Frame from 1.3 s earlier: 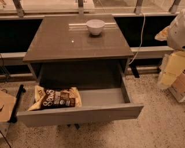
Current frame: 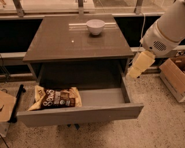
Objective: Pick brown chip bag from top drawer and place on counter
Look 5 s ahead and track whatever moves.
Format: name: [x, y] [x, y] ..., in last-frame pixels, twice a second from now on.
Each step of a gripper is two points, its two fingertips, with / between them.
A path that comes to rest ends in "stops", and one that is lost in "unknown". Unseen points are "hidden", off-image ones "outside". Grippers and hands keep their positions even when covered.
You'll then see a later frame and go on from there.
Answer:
brown chip bag: [56, 99] [56, 99] [56, 99] [56, 99] [56, 99] [56, 99] [56, 99] [56, 99] [56, 99] [56, 98] [62, 91]
robot gripper with yellow fingers: [129, 78]/[141, 42] [109, 82]/[123, 50] [88, 86]/[104, 58] [81, 89]/[97, 63] [73, 92]/[89, 67] [64, 95]/[78, 72] [56, 97]/[70, 76] [50, 100]/[64, 80] [49, 104]/[60, 86] [52, 101]/[59, 91] [59, 93]/[64, 86]

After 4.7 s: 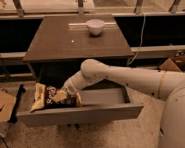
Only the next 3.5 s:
brown chip bag: [56, 98] [65, 88] [79, 72] [87, 48] [86, 23] [78, 30] [71, 37] [66, 42]
robot gripper with yellow fingers: [53, 100]/[58, 92] [62, 89]/[67, 82] [77, 72]/[82, 65] [84, 48]/[90, 41] [82, 21]/[88, 14] [73, 22]/[79, 14] [64, 23]/[71, 14] [58, 23]/[65, 14]

